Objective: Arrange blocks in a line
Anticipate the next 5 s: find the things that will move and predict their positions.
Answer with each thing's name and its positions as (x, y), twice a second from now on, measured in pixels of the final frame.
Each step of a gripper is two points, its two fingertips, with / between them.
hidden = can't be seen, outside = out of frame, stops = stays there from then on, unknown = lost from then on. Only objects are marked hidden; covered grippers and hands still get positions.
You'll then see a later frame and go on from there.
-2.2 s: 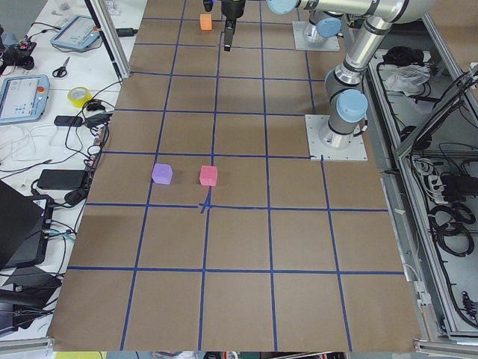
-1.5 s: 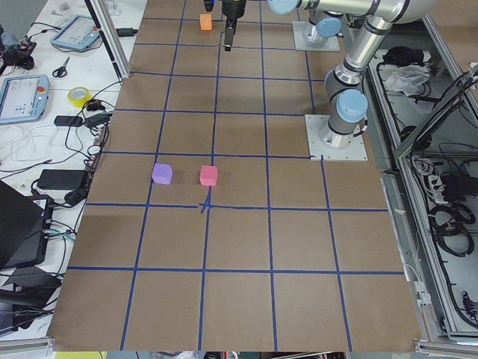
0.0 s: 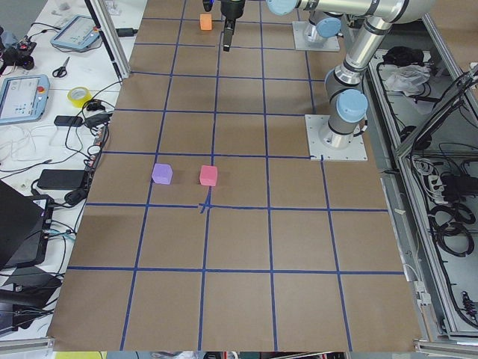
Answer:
robot's right gripper: outside outside outside outside outside (208, 6)/outside (207, 17)/(206, 8) (205, 23)/(205, 14) (205, 27)/(204, 18) (206, 29)/(205, 21) (205, 25)/(205, 19)

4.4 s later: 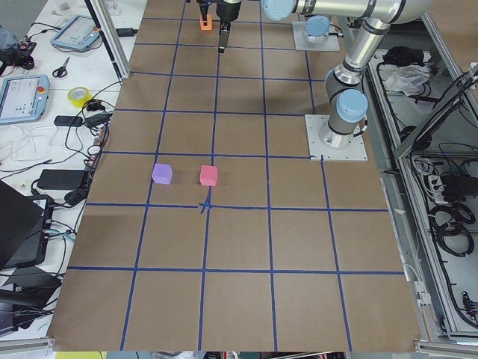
orange block: (206, 22) (203, 22) (201, 23) (199, 41) (198, 59) (199, 71) (200, 78) stops
robot's left gripper: (221, 53)/(222, 37) (220, 52)/(221, 36) (220, 52)/(222, 36) (220, 53)/(221, 36) (220, 53)/(221, 36) (221, 53)/(222, 37) (221, 53)/(222, 37) (221, 53)/(222, 37) (218, 53)/(219, 37) (207, 51)/(208, 34) (192, 63)/(193, 47)
robot's right gripper: (206, 29)/(205, 20) (206, 26)/(205, 21) (201, 26)/(202, 20) (200, 46)/(202, 39) (199, 68)/(201, 62) (201, 80)/(201, 74) (203, 85)/(203, 78) (202, 86)/(202, 76) (200, 67)/(201, 56) (205, 29)/(205, 19) (221, 7)/outside

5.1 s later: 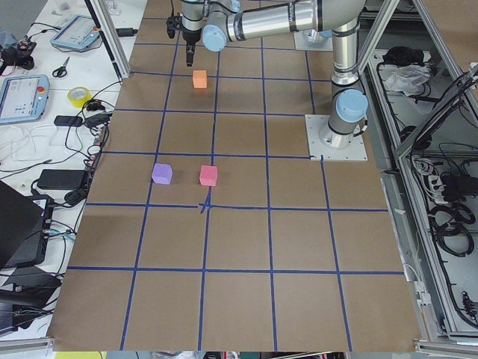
orange block: (200, 79) (200, 79) (200, 79) (197, 81) (194, 87) (188, 116) (182, 145) (177, 171) (181, 174) (185, 176) (185, 175)
robot's left gripper: (190, 65)/(191, 50) (190, 77)/(191, 63) (194, 86)/(195, 73) (193, 84)/(194, 74) (185, 91)/(185, 84) (173, 119)/(175, 111) (168, 160)/(171, 152) (170, 174)/(172, 166) (175, 176)/(176, 168) stops
robot's right gripper: (221, 6)/outside (225, 2)/outside outside stops

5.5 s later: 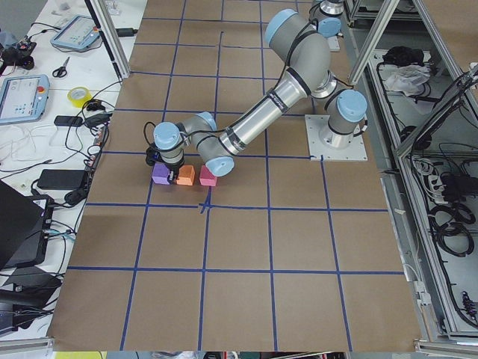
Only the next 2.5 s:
robot's left gripper: (177, 178)/(180, 170) (180, 170)/(184, 151) (204, 129)/(206, 108) (233, 71)/(230, 52) (230, 50)/(231, 35) (228, 47)/(229, 32)

